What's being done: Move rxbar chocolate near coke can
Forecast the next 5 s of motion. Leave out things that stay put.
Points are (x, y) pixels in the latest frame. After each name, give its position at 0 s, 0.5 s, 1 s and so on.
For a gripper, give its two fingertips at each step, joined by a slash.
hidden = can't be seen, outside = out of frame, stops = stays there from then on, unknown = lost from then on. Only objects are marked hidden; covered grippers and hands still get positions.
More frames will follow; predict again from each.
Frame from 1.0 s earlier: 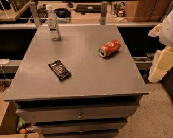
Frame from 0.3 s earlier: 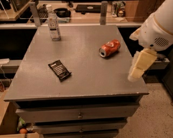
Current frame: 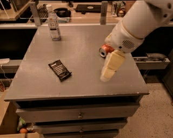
black rxbar chocolate bar: (60, 70) (60, 70) (60, 70) (60, 70) (60, 70) (59, 72) (59, 76) (60, 76) (62, 65) (63, 48) (64, 44)
robot gripper with yellow fingers: (104, 80)/(106, 41) (66, 82)/(76, 47) (47, 87)/(59, 54) (45, 85)/(57, 59) (47, 85)/(58, 61) (48, 83)/(57, 64) (49, 80)/(52, 70) (49, 79)/(53, 69) (50, 68)/(54, 59) (50, 51)/(53, 41) (51, 47)/(54, 37)

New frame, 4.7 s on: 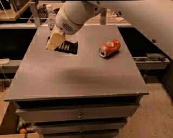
black rxbar chocolate bar: (62, 46) (65, 44) (70, 39) (77, 33) (80, 34) (83, 38) (84, 40) (84, 43) (84, 45) stops
robot gripper with yellow fingers: (49, 49)/(52, 38) (51, 46)/(54, 36) (58, 41)/(61, 32) (66, 35)/(68, 26) (71, 35)/(73, 26) (74, 38)/(76, 30) (76, 41)/(79, 30) (77, 44)/(83, 29) (78, 47)/(86, 27) (81, 48)/(92, 25) (85, 43)/(97, 17)

